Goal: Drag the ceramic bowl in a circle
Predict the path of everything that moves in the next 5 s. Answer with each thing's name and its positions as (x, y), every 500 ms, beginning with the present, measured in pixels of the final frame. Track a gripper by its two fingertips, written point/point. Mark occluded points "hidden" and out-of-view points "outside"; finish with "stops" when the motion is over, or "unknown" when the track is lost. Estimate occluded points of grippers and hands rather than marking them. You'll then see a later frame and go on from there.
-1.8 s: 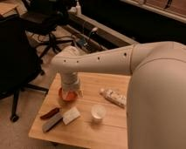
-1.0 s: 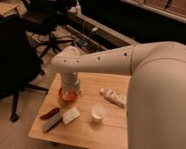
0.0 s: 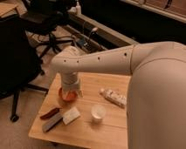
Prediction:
red ceramic bowl: (69, 93) (69, 93) (69, 93) (69, 93) (65, 91) (62, 88) (62, 82) (70, 74) (86, 75) (89, 85) (79, 98)
white sponge: (71, 116) (71, 116) (71, 116) (71, 116) (71, 116) (71, 116) (71, 116) (71, 116) (71, 116) (71, 116) (68, 119)
robot's right gripper: (65, 97)/(83, 95) (66, 96)/(84, 94) (73, 89)/(88, 86) (71, 90)/(84, 87) (75, 90)/(79, 89) (70, 85)/(71, 85) (70, 79)/(71, 79) (78, 72)/(79, 72) (95, 75)/(96, 74) (100, 82)/(101, 82) (89, 94)/(89, 94)

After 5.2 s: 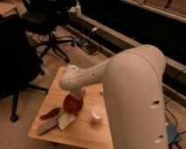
red ceramic bowl: (73, 103) (61, 97) (62, 86) (74, 83) (85, 79) (90, 85) (87, 97) (69, 99) (59, 95) (58, 84) (65, 77)
red chili pepper: (50, 114) (47, 115) stops
robot's right gripper: (82, 97)/(83, 96) (66, 89)/(67, 89) (66, 78)/(67, 78) (79, 70)/(80, 70) (95, 74)/(96, 74) (98, 81)/(99, 80) (96, 91)/(97, 91) (76, 91)/(77, 90) (65, 88)/(66, 87) (63, 78)/(64, 77) (73, 74)/(73, 74)

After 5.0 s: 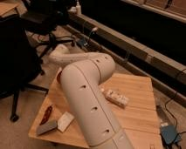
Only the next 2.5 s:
red ceramic bowl: (65, 77) (71, 84) (77, 91) (83, 98) (71, 99) (60, 100)
robot's right gripper: (73, 74)/(73, 74) (90, 72)/(91, 72) (93, 79)/(94, 78) (91, 92)/(92, 91) (76, 98)/(77, 97) (65, 91)/(66, 90)

